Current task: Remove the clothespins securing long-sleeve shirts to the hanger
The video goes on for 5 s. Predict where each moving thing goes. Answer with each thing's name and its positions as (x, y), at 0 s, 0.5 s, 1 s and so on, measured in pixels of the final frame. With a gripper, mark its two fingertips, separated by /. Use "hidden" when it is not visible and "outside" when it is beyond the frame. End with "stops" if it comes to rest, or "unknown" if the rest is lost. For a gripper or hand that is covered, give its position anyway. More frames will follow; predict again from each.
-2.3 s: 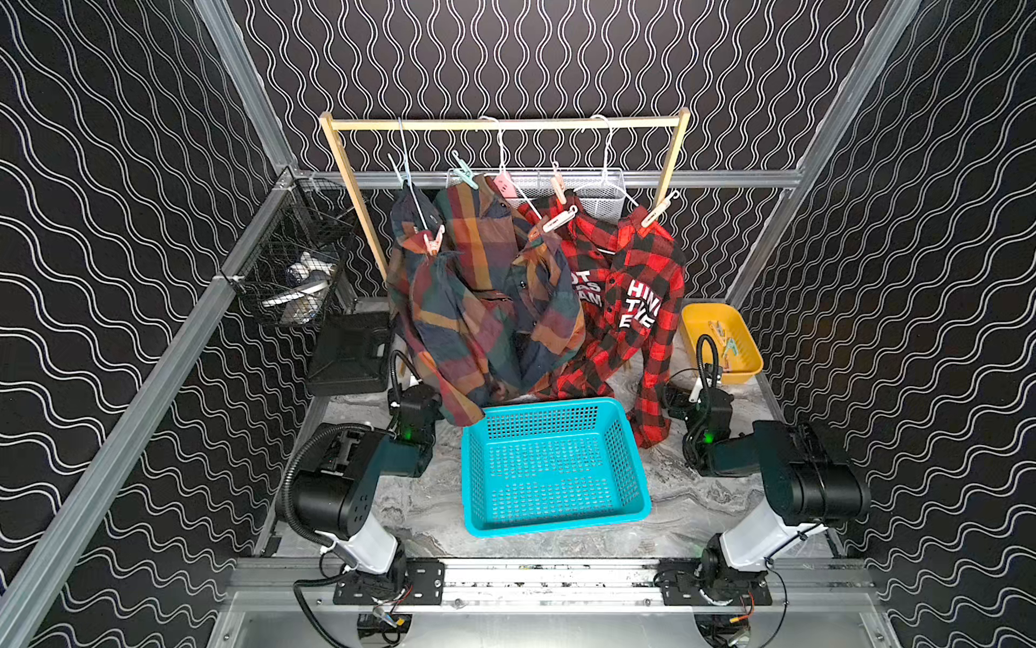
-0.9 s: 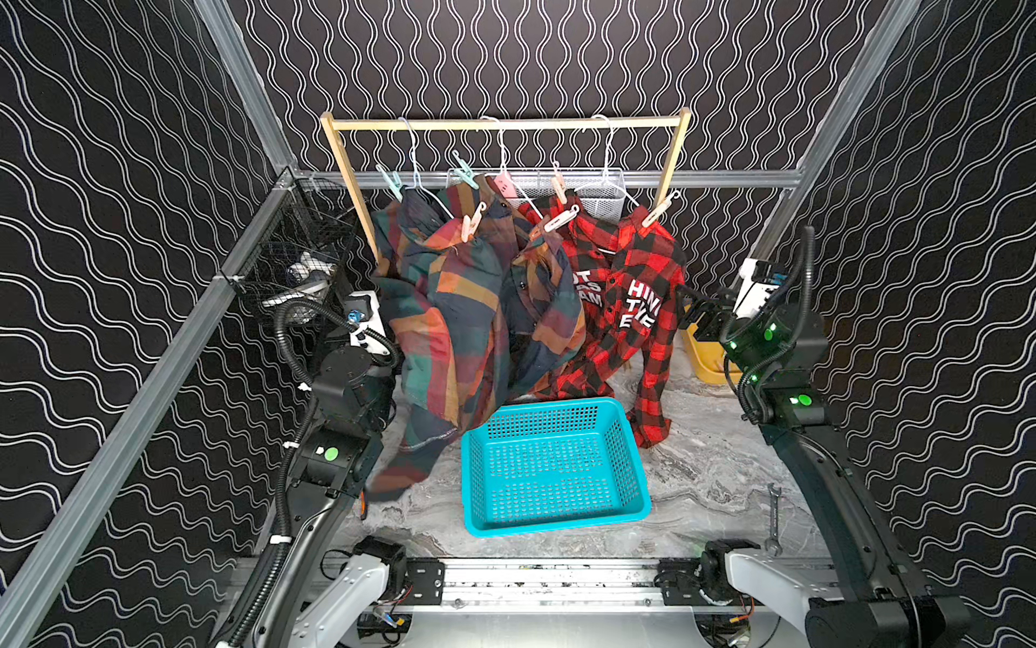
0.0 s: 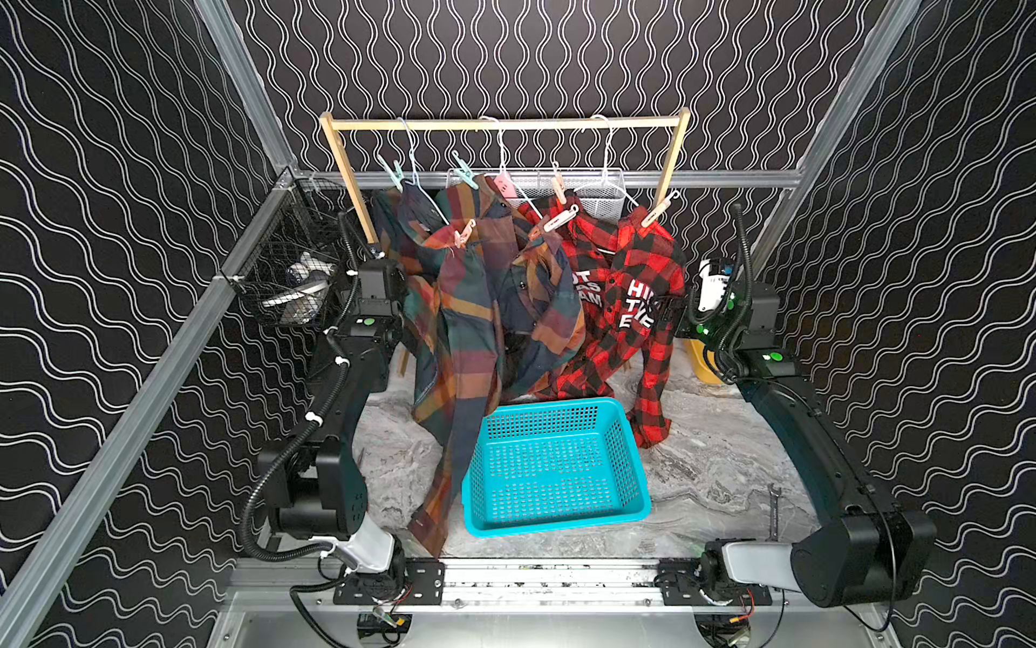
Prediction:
red and black plaid shirt: (612, 308) (612, 308) (612, 308) (612, 308) (612, 308) (612, 308) (613, 310) (614, 310) (620, 307) (635, 301) (651, 337)
white wire hanger: (607, 181) (607, 181) (607, 181) (607, 181) (607, 181) (607, 181) (607, 181) (607, 180) (615, 176) (646, 164) (664, 227)
pale pink clothespin: (659, 209) (659, 209) (659, 209) (659, 209) (659, 209) (659, 209) (659, 209) (658, 207) (666, 204) (694, 204) (712, 267)
pale pink clothespin: (559, 183) (559, 183) (559, 183) (559, 183) (559, 183) (559, 183) (559, 183) (559, 181) (567, 176) (601, 156) (625, 211)
robot's left gripper: (357, 295)/(403, 288) (361, 368)/(404, 355) (356, 426)/(402, 413) (398, 391)/(441, 386) (458, 354)/(494, 359) (411, 319)/(450, 315) (416, 310)/(459, 313) (435, 285)/(475, 294) (440, 265)/(479, 276) (462, 254)/(494, 273) (531, 266)/(555, 298)
robot's right gripper: (652, 300)/(690, 304) (648, 314)/(685, 321) (645, 322)/(681, 331) (647, 325)/(681, 336) (657, 313)/(693, 322) (663, 266)/(701, 267) (649, 240)/(681, 233) (648, 237)/(657, 235) (657, 231)/(658, 231) (682, 235)/(683, 235) (695, 297)/(696, 296)

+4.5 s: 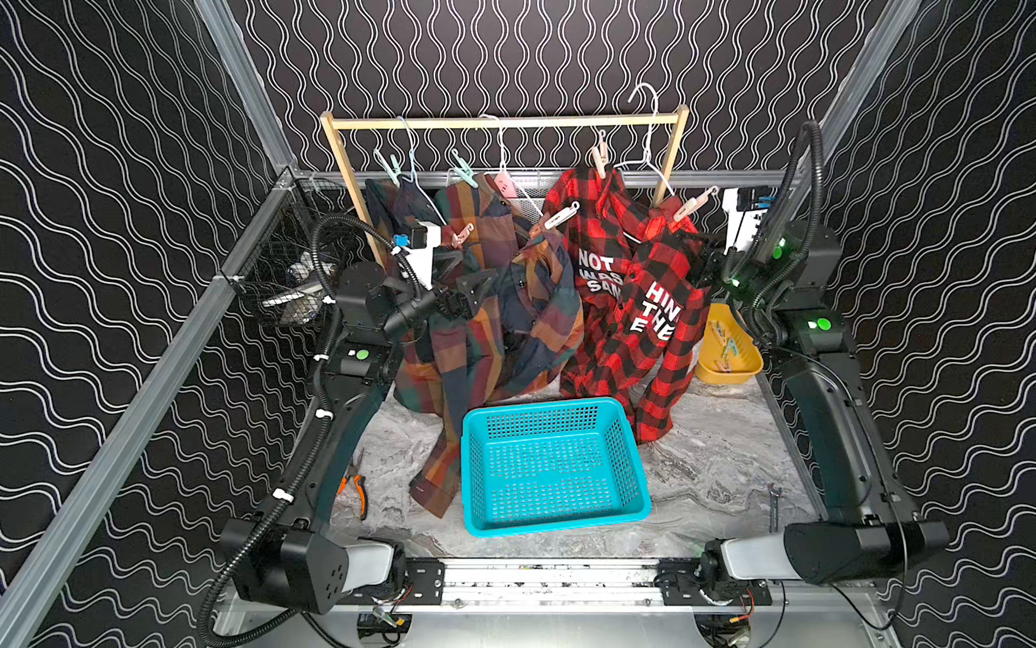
red and black plaid shirt: (635, 301) (651, 337) (667, 353) (659, 344) (651, 336) (623, 342) (582, 358) (542, 375) (546, 419) (547, 435) (543, 436)
white wire hanger: (646, 164) (664, 227) (698, 230) (683, 217) (668, 204) (630, 209) (578, 225) (525, 240) (533, 306) (535, 328) (533, 340)
pale pink clothespin: (694, 204) (712, 267) (748, 285) (740, 274) (732, 264) (698, 262) (648, 267) (597, 272) (598, 328) (605, 348) (607, 356)
pale pink clothespin: (601, 156) (625, 211) (654, 212) (634, 197) (615, 181) (573, 189) (517, 213) (460, 237) (475, 301) hidden hidden
robot's left gripper: (462, 254)/(494, 273) (531, 266)/(555, 298) (599, 305)/(623, 338) (610, 306)/(640, 326) (633, 297)/(634, 299) (613, 255)/(615, 257) (576, 261)/(577, 263) (532, 353)/(534, 355) (474, 372)/(511, 396) (493, 320)/(531, 350) (510, 312)/(537, 339)
robot's right gripper: (682, 235)/(683, 235) (695, 297)/(696, 296) (725, 314)/(727, 314) (718, 320)/(719, 320) (704, 312)/(706, 312) (702, 246)/(702, 246) (662, 215)/(662, 215) (584, 300)/(584, 299) (589, 364)/(589, 364) (601, 377)/(601, 376) (603, 386)/(604, 385)

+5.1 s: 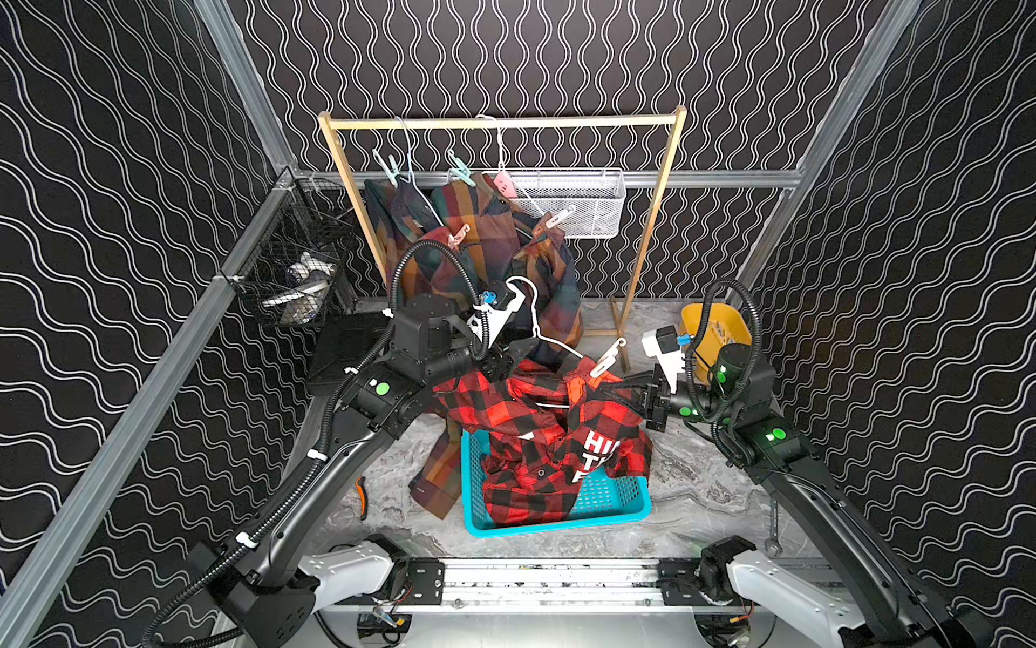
white wire hanger: (533, 342) (530, 354) (527, 367) stops
robot's left gripper: (516, 317)/(538, 342) (534, 344)/(535, 346) (530, 358)/(532, 361) stops
robot's right gripper: (603, 387)/(603, 386) (599, 386)/(599, 385) (615, 376)/(623, 360) (610, 369)/(619, 350) (600, 368)/(603, 346) (594, 358)/(595, 346) (594, 349)/(594, 346) (598, 358)/(602, 341) (604, 362)/(604, 341) (592, 377)/(588, 357) (589, 368)/(582, 348)

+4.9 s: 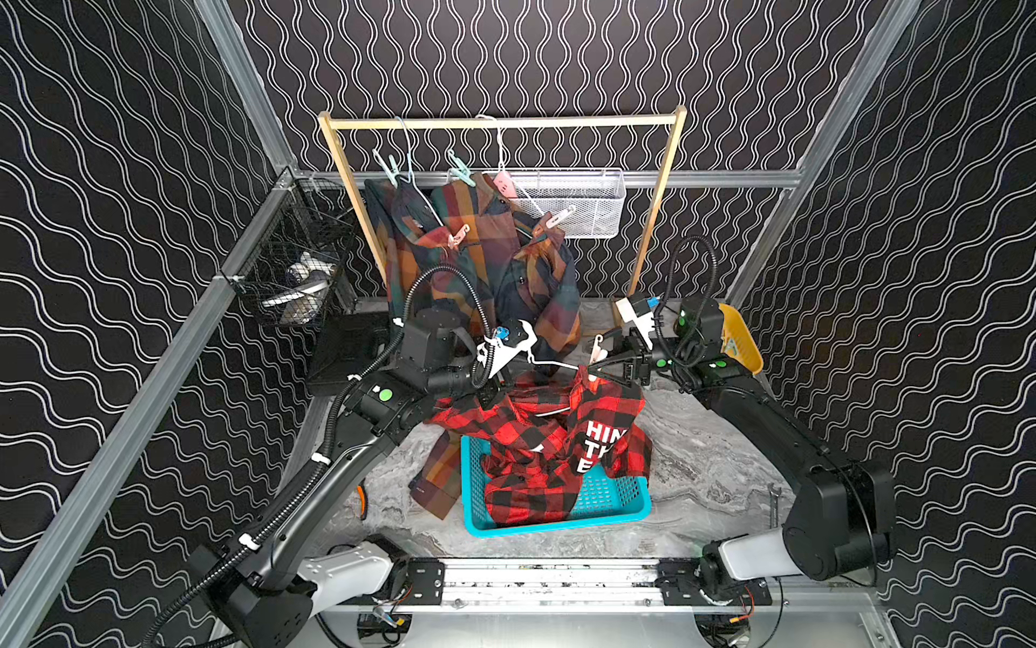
white wire hanger: (528, 369) (528, 371) (529, 371) (525, 368) (524, 366) (525, 366) (527, 366) (528, 366) (530, 368) (542, 365) (563, 356)
pale pink clothespin: (596, 356) (595, 360) (609, 349) (645, 328) (687, 328) (715, 344) hidden hidden (712, 352) (712, 352) hidden
robot's left gripper: (531, 364)/(533, 367) (532, 366)/(533, 369) (531, 365)/(532, 368) (525, 363)/(527, 365) (524, 362)/(525, 364) (527, 362)/(529, 364) (529, 364)/(530, 366) (528, 364)/(530, 366) (530, 364)/(532, 367) (526, 345)/(538, 365) (487, 317)/(509, 345)
robot's right gripper: (589, 369)/(583, 349) (587, 357)/(584, 347) (590, 343)/(590, 340) (648, 305)/(650, 304) (706, 311)/(709, 312) (715, 332)/(721, 337) (709, 320)/(724, 334) (610, 333)/(622, 318) (574, 374)/(582, 353) (573, 380)/(574, 378) (597, 385)/(598, 383)

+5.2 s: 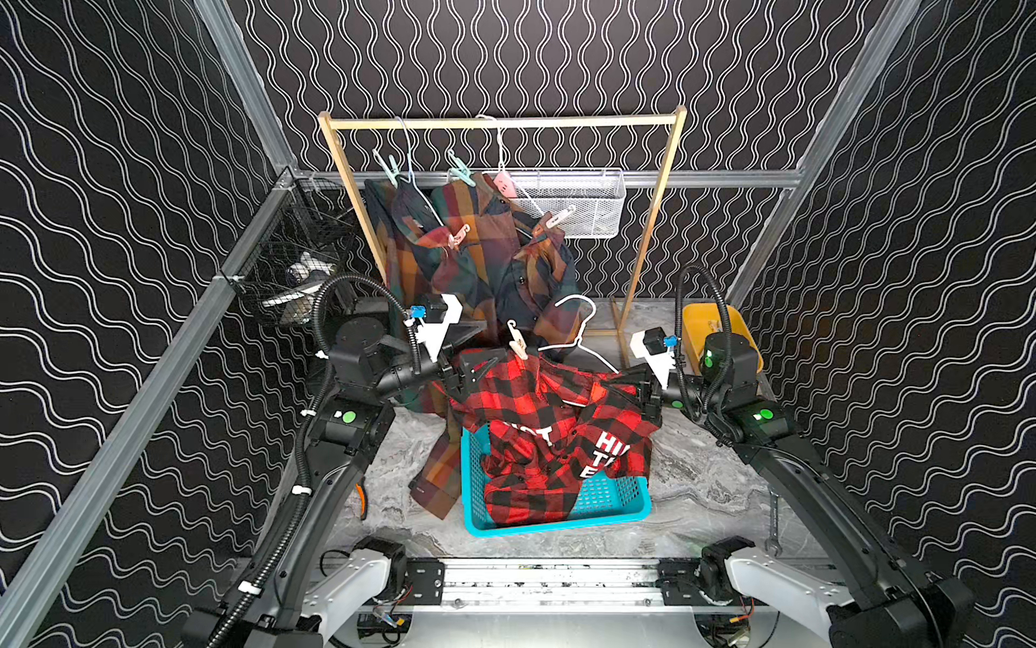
red and black plaid shirt: (549, 431) (549, 436) (546, 436) (543, 436) (540, 437) (533, 443) (533, 449) stops
white wire hanger: (573, 352) (570, 358) (564, 359) (561, 358) (559, 358) (554, 392) (549, 427) (549, 437) stops
pale pink clothespin: (516, 340) (510, 347) (506, 345) (499, 344) (490, 336) (485, 334) (490, 337) (498, 336) stops
robot's left gripper: (486, 324)/(504, 352) (498, 328)/(510, 357) (506, 330)/(512, 350) (512, 342)/(513, 345) (503, 331)/(504, 334) (498, 330)/(500, 332) (502, 328)/(504, 331) (520, 322)/(522, 324) stops
robot's right gripper: (601, 382)/(602, 380) (598, 386)/(599, 384) (593, 389)/(593, 387) (589, 391)/(589, 389) (587, 394)/(588, 392) (578, 441)/(579, 440) (593, 419)/(609, 409) (556, 373)/(574, 359) (518, 353)/(533, 339) (505, 345)/(520, 332) (499, 340)/(507, 333)

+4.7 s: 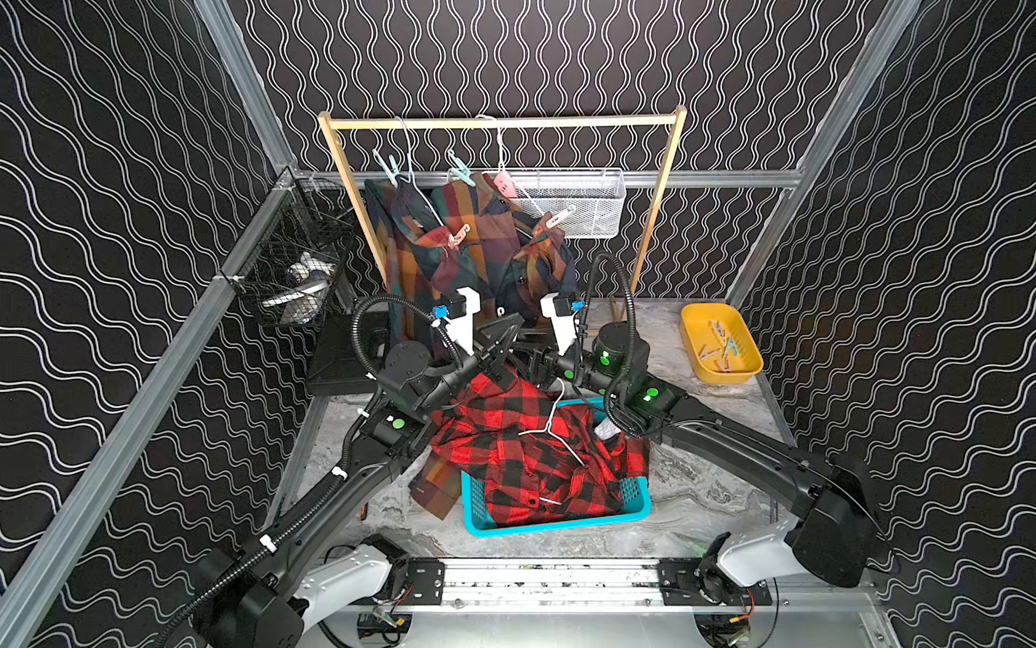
pale pink clothespin: (502, 332) (499, 332) (574, 335) (668, 338) (699, 331) (710, 330) stops
robot's left gripper: (519, 318)/(521, 319) (518, 318)/(520, 319) (501, 306)/(534, 330) (478, 311)/(520, 338) (465, 325)/(509, 349) (465, 330)/(508, 354) stops
robot's right gripper: (501, 345)/(516, 333) (501, 339)/(502, 337) (522, 336)/(525, 334) (666, 324)/(670, 324) (695, 319)/(698, 321) (702, 334)/(709, 341) (698, 315)/(709, 327) (592, 386)/(604, 388) (557, 419)/(567, 420) (542, 403)/(549, 404) (552, 385)/(553, 385)

